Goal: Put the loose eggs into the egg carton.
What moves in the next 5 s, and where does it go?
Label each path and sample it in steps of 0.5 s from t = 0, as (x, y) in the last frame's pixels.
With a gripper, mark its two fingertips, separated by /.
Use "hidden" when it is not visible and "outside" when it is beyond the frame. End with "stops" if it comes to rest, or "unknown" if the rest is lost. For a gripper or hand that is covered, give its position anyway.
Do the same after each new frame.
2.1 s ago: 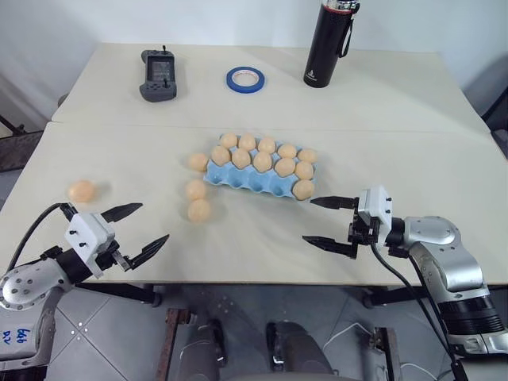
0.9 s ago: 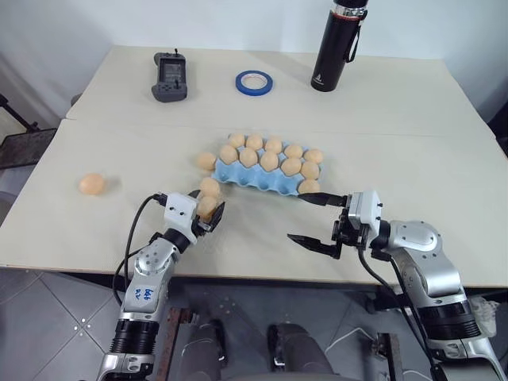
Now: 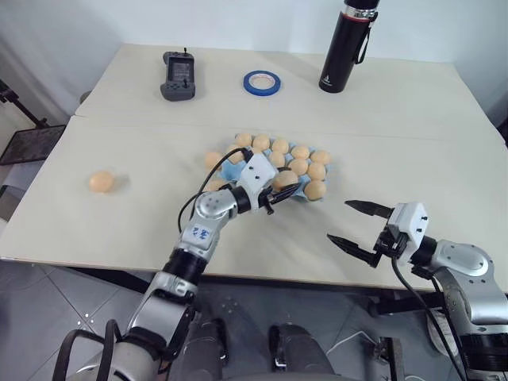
brown egg: (216, 187) (216, 187) (211, 188) (212, 188) (218, 188) (246, 177) (274, 166) (277, 169) (273, 174) (269, 178) (268, 177)
left gripper: (291, 168)/(302, 183) (292, 159)/(310, 187) (214, 187)/(238, 216) (154, 205)/(184, 225) (199, 174)/(225, 194) (237, 164)/(257, 181) (276, 154)/(289, 167) (245, 164)/(262, 178) (182, 183)/(207, 200) (139, 188)/(171, 206) (177, 146)/(207, 158)
right gripper: (344, 202)/(326, 234) (354, 206)/(332, 237) (342, 201)/(322, 233) (328, 202)/(313, 236) (327, 201)/(310, 234) (327, 203)/(309, 236) (328, 205)/(308, 237) (326, 203)/(307, 235) (323, 201)/(306, 233) stops

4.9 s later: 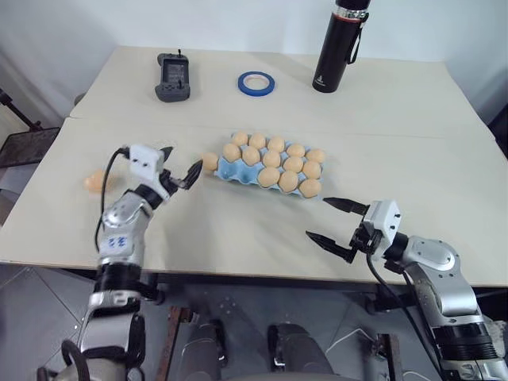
brown egg: (209, 161) (207, 160) (206, 163) (226, 167) (252, 171) (245, 172) (248, 173) (249, 173) (245, 172) (252, 171) (248, 172)
brown egg: (97, 182) (96, 182) (98, 180) (101, 180) (102, 179) (93, 183) (97, 183) (98, 182) (97, 183) (151, 154) (218, 160)
left gripper: (173, 147)/(203, 160) (194, 144)/(221, 154) (201, 154)/(221, 159) (223, 149)/(243, 163) (250, 144)/(271, 167) (159, 163)/(186, 187) (82, 214)/(120, 222) (62, 181)/(102, 180) (85, 175)/(118, 172) (151, 142)/(170, 148) (221, 148)/(236, 160)
right gripper: (322, 199)/(306, 231) (329, 200)/(309, 232) (331, 199)/(310, 231) (330, 197)/(310, 229) (329, 194)/(309, 227) (328, 193)/(310, 227) (310, 190)/(296, 227) (310, 191)/(297, 227) (314, 193)/(298, 229) (316, 191)/(300, 225) (321, 191)/(302, 224)

